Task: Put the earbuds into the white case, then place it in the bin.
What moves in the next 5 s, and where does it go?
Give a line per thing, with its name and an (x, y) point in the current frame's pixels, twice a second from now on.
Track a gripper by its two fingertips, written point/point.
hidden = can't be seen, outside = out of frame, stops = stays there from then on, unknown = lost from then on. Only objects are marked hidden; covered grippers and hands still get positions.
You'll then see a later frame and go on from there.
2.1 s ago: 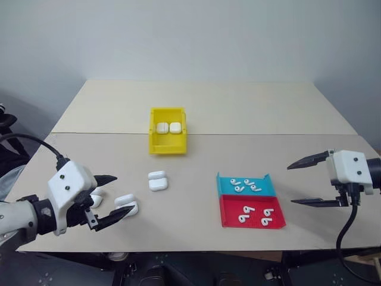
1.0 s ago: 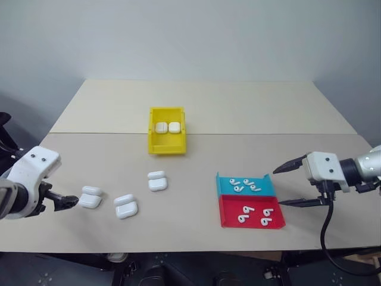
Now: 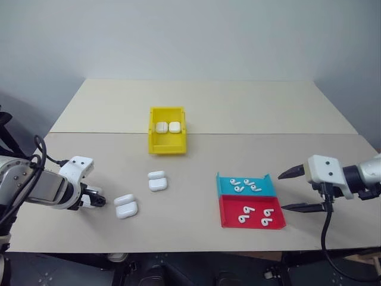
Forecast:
white earbud charging case: (91, 197) (91, 192) (91, 183) (133, 152) (168, 167) (172, 189) (173, 195) (173, 197) (173, 197) (173, 195) (177, 188)
left gripper: (81, 194)/(105, 201) (81, 191)/(104, 196) (80, 184)/(102, 188) (123, 148)/(146, 162) (162, 159)/(180, 178) (167, 179)/(184, 201) (168, 186)/(185, 209) (168, 189)/(185, 210) (168, 189)/(185, 210) (168, 187)/(185, 208) (172, 178)/(190, 203)
right gripper: (277, 178)/(281, 207) (279, 174)/(281, 203) (279, 167)/(281, 196) (264, 178)/(272, 208) (248, 200)/(256, 227) (241, 206)/(248, 227) (240, 211)/(245, 225) (241, 214)/(244, 222) (242, 215)/(243, 221) (239, 212)/(241, 218) (231, 179)/(232, 187)

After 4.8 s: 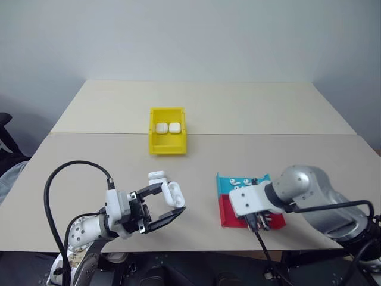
white earbud charging case: (173, 194) (183, 179) (190, 178) (191, 178) (191, 180) (184, 193) (185, 198) (187, 201) (189, 203) stops
white earbud: hidden (226, 139) (205, 153) (196, 164) (195, 172) (187, 186) (186, 191) (188, 193) stops
left gripper: (168, 185)/(186, 207) (178, 168)/(197, 197) (186, 167)/(204, 198) (186, 167)/(205, 198) (187, 169)/(204, 199) (181, 182)/(195, 209) (181, 187)/(195, 213) (183, 190)/(197, 215) (185, 192)/(200, 216) (185, 191)/(201, 214) (186, 190)/(202, 213)
right gripper: (237, 210)/(239, 216) (223, 133)/(221, 144) (201, 146)/(200, 160) (193, 157)/(192, 171) (191, 157)/(191, 181) (226, 163)/(228, 182) (234, 167)/(237, 183) (232, 169)/(236, 184) (230, 172)/(235, 185) (230, 174)/(234, 186) (230, 175)/(234, 186)

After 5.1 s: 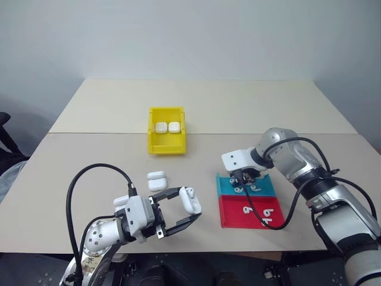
white earbud charging case: (190, 200) (190, 200) (190, 200) (196, 189) (202, 178) (213, 174) (213, 174) (213, 174) (213, 176) (216, 176) (229, 175)
white earbud: (190, 192) (190, 192) (190, 192) (197, 181) (204, 170) (215, 166) (215, 167) (215, 166) (214, 167) (218, 169) (230, 168)
white earbud: (235, 182) (234, 182) (233, 182) (240, 157) (246, 133) (237, 158) (225, 171) (220, 174) (219, 180) (222, 182) (234, 181)
left gripper: (186, 190)/(202, 213) (186, 190)/(202, 213) (186, 190)/(202, 213) (192, 179)/(208, 203) (198, 168)/(214, 194) (208, 164)/(225, 192) (208, 164)/(225, 192) (208, 164)/(226, 191) (208, 166)/(224, 192) (212, 167)/(227, 193) (224, 164)/(238, 190)
right gripper: (230, 176)/(234, 186) (231, 178)/(233, 185) (231, 178)/(233, 184) (238, 153)/(238, 161) (245, 128)/(242, 139) (236, 152)/(233, 164) (225, 165)/(222, 176) (220, 169)/(217, 180) (216, 173)/(216, 187) (233, 154)/(232, 167) (211, 155)/(211, 157)

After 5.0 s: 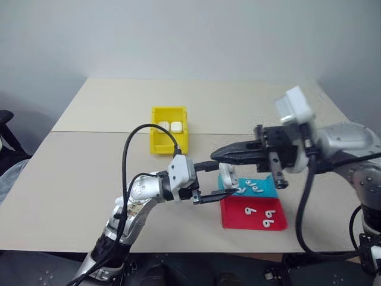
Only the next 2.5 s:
white earbud charging case: (229, 175) (227, 178) (221, 153) hidden (174, 138) (174, 138)
left gripper: (224, 164)/(238, 190) (221, 166)/(234, 191) (215, 142)/(229, 163) (172, 135)/(188, 140) (154, 113)/(188, 110) (157, 135)/(176, 155)
right gripper: (211, 155)/(211, 157) (209, 171)/(209, 174) (230, 134)/(230, 137) (234, 143)/(234, 145) (235, 148)/(235, 150) (272, 175)/(272, 177)

